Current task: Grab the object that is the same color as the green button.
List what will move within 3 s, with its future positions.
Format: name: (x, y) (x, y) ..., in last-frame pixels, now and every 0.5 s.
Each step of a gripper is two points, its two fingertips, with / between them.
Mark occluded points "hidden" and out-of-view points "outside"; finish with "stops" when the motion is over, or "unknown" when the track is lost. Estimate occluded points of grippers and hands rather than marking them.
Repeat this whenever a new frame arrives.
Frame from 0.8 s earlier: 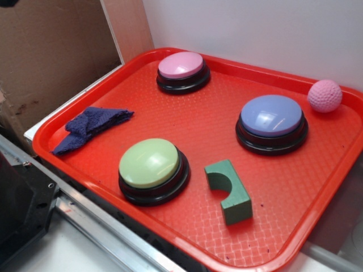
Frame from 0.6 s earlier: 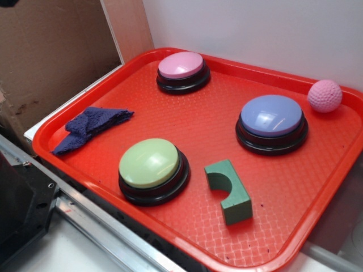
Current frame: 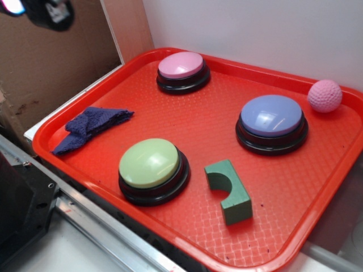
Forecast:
green arch block: (230, 192) (230, 192) (230, 192) (232, 190) (233, 189) (225, 171) (209, 117)
robot's right gripper: (31, 17)/(64, 29) (126, 89)/(176, 105) (190, 162)/(250, 178) (224, 195)/(285, 210) (237, 201)/(286, 213) (235, 188)/(260, 197) (202, 88)/(222, 96)

